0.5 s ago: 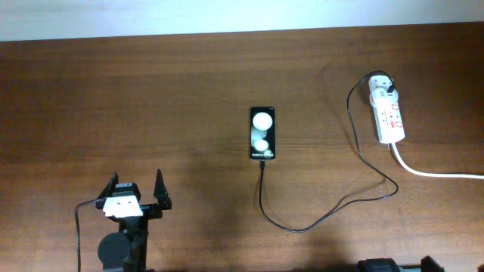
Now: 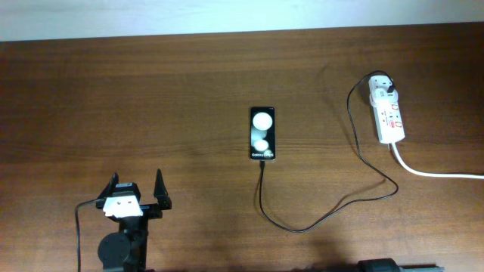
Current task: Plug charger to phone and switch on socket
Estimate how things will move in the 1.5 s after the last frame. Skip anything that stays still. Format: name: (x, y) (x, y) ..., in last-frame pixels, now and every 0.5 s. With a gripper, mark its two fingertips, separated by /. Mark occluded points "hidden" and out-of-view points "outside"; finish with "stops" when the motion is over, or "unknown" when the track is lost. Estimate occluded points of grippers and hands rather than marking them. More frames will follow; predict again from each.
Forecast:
robot's right gripper: outside (370, 155)/(410, 154) (365, 154)/(404, 149) (341, 163)/(378, 163)

